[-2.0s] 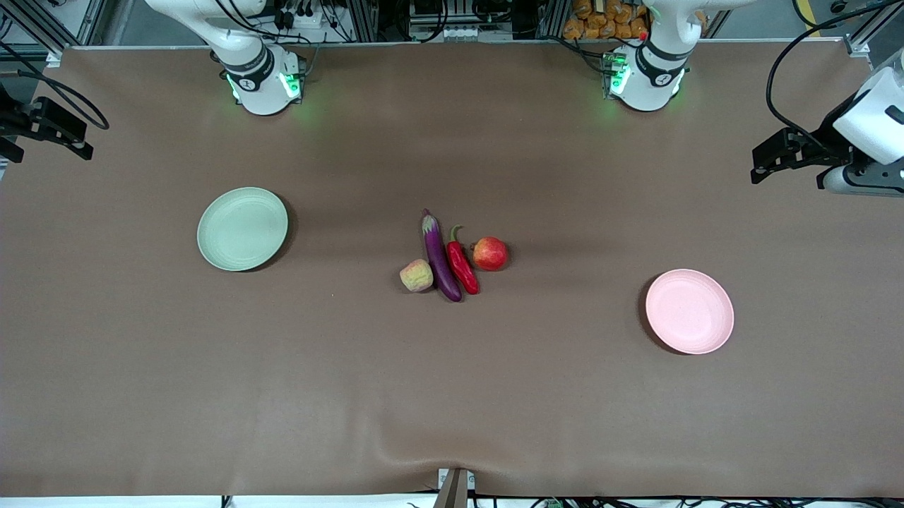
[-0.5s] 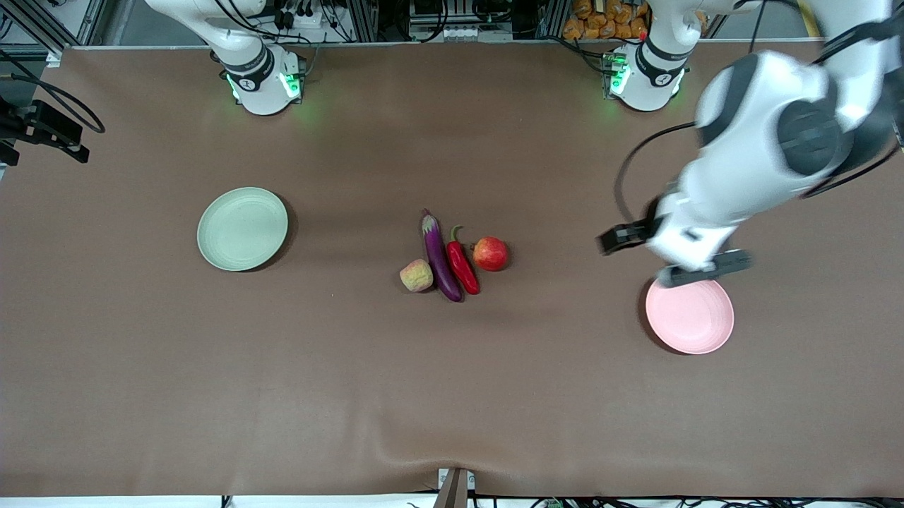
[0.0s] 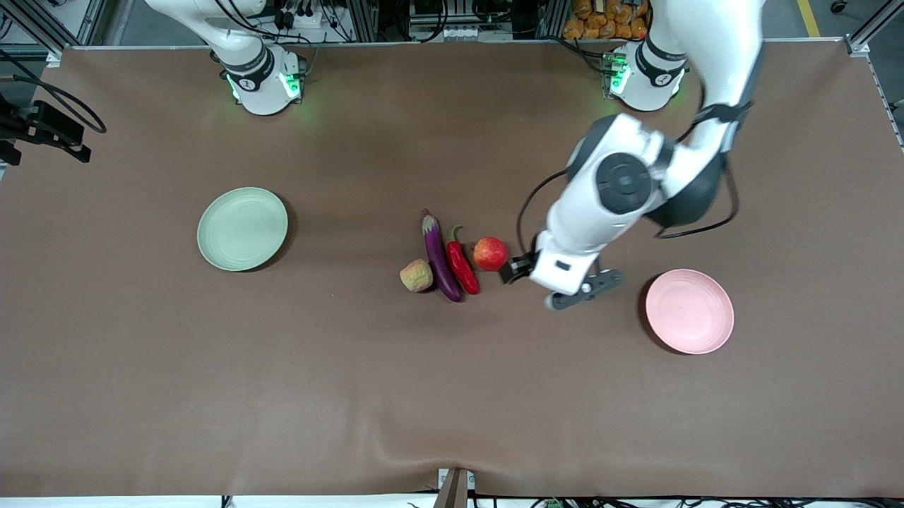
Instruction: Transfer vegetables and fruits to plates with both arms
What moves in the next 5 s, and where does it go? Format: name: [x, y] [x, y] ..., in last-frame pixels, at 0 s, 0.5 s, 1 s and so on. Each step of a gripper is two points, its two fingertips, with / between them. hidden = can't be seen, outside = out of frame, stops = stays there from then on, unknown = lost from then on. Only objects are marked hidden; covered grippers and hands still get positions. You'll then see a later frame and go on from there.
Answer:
red chili pepper: [462, 264] [462, 264] [462, 264] [462, 264] [462, 264] [459, 263] hidden [530, 278] [616, 298] [688, 310] [700, 302]
robot's left gripper: [507, 280]/[548, 263] [474, 308]/[501, 280] [470, 309]/[492, 282] [465, 304]/[487, 280] [465, 299]/[485, 278] [462, 289]/[476, 275] [471, 282]/[480, 274] [507, 287]/[519, 280] [633, 334]/[645, 326] [699, 349]/[711, 343] [701, 328]/[713, 325]
robot's right gripper: [22, 160]/[86, 157] [23, 159]/[87, 156] [24, 158]/[88, 155] [24, 156]/[88, 153] [25, 156]/[88, 153] [25, 157]/[89, 154] [48, 175]/[107, 172] [78, 196]/[133, 192] [166, 200]/[215, 204] [285, 255]/[327, 265] [380, 261]/[418, 269]

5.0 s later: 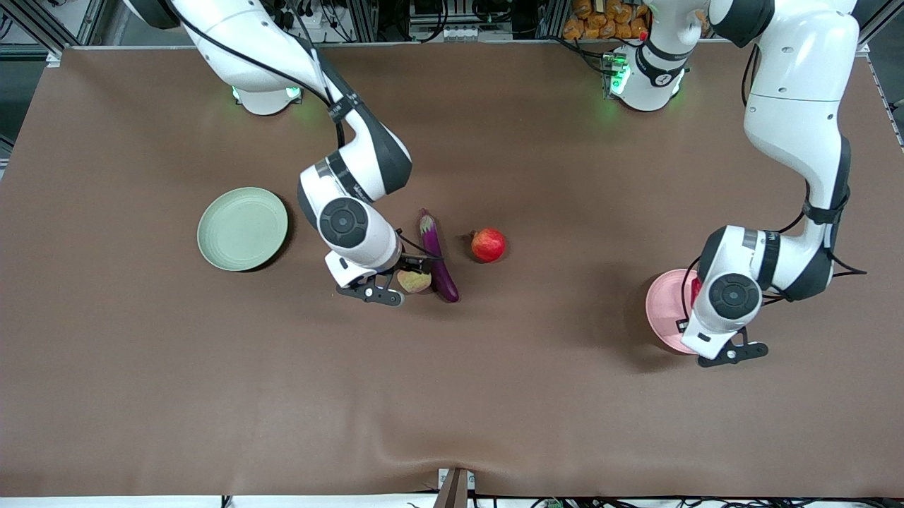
purple eggplant: [438, 258] [438, 258] [438, 258] [438, 258] [438, 258] [438, 258] [438, 258] [438, 258] [438, 260] [471, 270] [553, 290]
yellow-pink peach: [414, 277] [414, 277] [414, 277] hidden [244, 246] [242, 227] [248, 219] [262, 208] stops
robot's left gripper: [700, 328]/[713, 325] [705, 327]/[718, 325] [700, 334]/[731, 327] [703, 350]/[747, 340] [629, 333]/[669, 318] [491, 282]/[526, 263] [423, 265]/[453, 244] [419, 270]/[448, 250] [427, 270]/[442, 260] [446, 276]/[459, 268] [565, 310]/[580, 303]
robot's right gripper: [380, 261]/[418, 270] [392, 269]/[428, 277] [402, 274]/[431, 281] [343, 268]/[374, 276] [233, 248]/[265, 250] [225, 226]/[252, 226] [191, 229]/[225, 222] [218, 230]/[253, 230] [266, 228]/[302, 236] [283, 226]/[317, 237] [352, 226]/[386, 245]

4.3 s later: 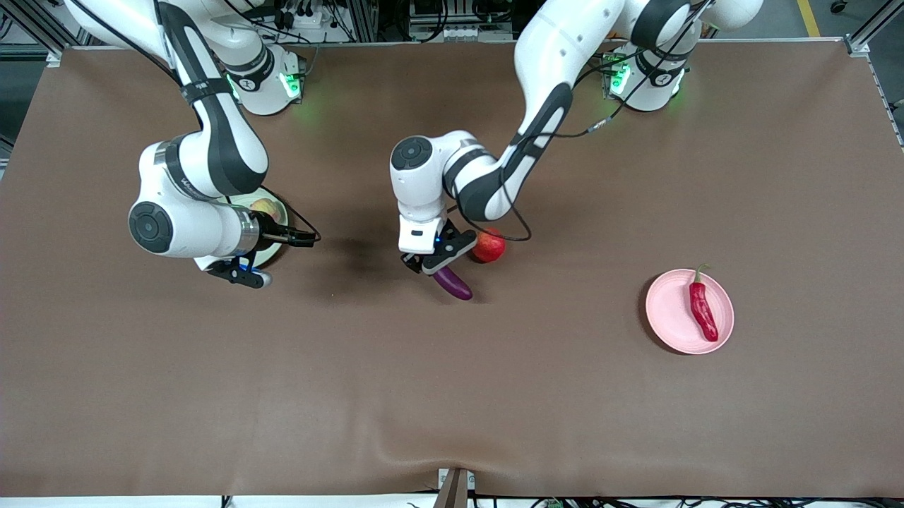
purple eggplant: [439, 262] [522, 282] [604, 302] [672, 318] stops
red pomegranate: [489, 246] [489, 246] [489, 246] [489, 246] [486, 247] [469, 256] [407, 260] [315, 258] [252, 248] [235, 239] [236, 237]
robot's left gripper: [428, 272]/[440, 264] [517, 300]/[532, 292] [619, 312]/[636, 309] [663, 324]/[679, 322] [668, 317]/[683, 316] [663, 321]/[678, 320] [659, 322]/[688, 320] [661, 319]/[702, 316] [674, 302]/[720, 299] [700, 241]/[752, 240] [729, 187]/[786, 188]
robot's right gripper: [276, 227]/[311, 237] [318, 225]/[352, 240] [405, 240]/[436, 262] [451, 248]/[478, 272] [479, 229]/[505, 252] [473, 236]/[497, 254] [411, 250]/[437, 271] [290, 253]/[323, 265] [237, 248]/[268, 252] [215, 237]/[242, 235] [208, 234]/[240, 232]

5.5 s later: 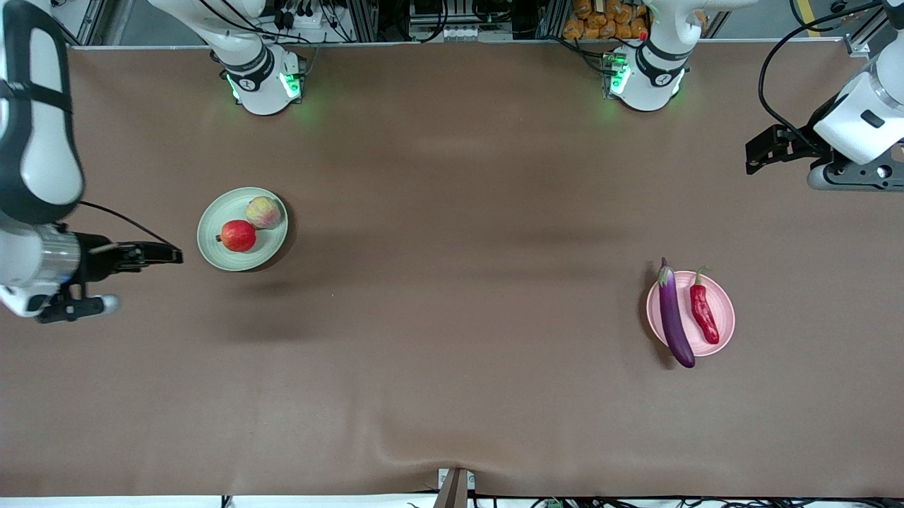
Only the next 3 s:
robot's right gripper: [141, 265]/[180, 257] [86, 251]/[130, 239] [4, 156]/[64, 147] [49, 145]/[108, 136] [28, 157]/[93, 150] stops

